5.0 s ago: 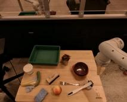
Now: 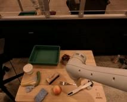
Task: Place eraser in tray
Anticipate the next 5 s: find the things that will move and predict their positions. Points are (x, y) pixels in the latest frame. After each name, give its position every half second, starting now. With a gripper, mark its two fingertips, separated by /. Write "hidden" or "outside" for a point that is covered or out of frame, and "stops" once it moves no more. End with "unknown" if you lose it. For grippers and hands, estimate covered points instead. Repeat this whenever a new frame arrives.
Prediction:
robot's right gripper: (78, 85)/(67, 73) (75, 86)/(64, 73) (73, 85)/(61, 74) (71, 86)/(59, 75) (68, 86)/(56, 76) (64, 87)/(52, 77) (62, 88)/(49, 79) (58, 89)/(45, 81) (58, 87)/(45, 79) (59, 81)/(47, 73) (58, 81)/(47, 72)

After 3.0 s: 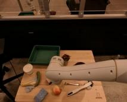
robot's right gripper: (62, 88)/(49, 79) (58, 89)/(45, 81) (58, 87)/(45, 79) (59, 81)/(47, 73) (58, 81)/(47, 72) (56, 81)/(47, 71) (55, 82)/(47, 72) (55, 82)/(48, 72) (54, 82)/(47, 72) (54, 83)/(47, 73) (54, 84)/(47, 75)

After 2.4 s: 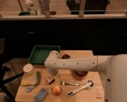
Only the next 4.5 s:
robot's right gripper: (57, 81)/(47, 71) (55, 82)/(47, 72) (55, 82)/(48, 72) (55, 82)/(47, 72) (54, 83)/(47, 73) (54, 84)/(47, 74) (54, 85)/(47, 75) (53, 84)/(48, 77) (52, 84)/(47, 78) (50, 83)/(47, 79)

